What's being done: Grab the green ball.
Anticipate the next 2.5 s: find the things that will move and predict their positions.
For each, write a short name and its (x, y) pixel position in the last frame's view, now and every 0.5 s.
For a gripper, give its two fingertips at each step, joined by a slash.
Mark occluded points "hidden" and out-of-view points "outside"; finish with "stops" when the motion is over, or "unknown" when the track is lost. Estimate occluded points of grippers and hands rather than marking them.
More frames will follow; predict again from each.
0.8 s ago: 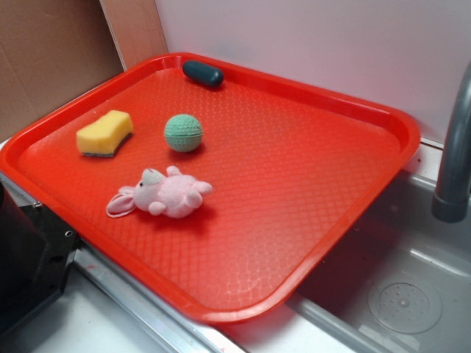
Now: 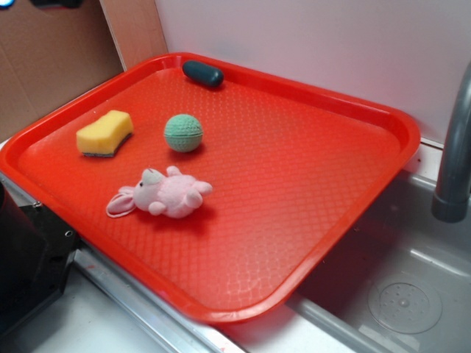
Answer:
green ball: (183, 133) (183, 133) (183, 133) (168, 106) (153, 80) (138, 53)
robot's right gripper: (11, 4)/(66, 1) (80, 58)/(142, 40) (139, 115)/(194, 96) (175, 146)/(225, 132) (170, 137)/(203, 129) (144, 73)/(172, 72)

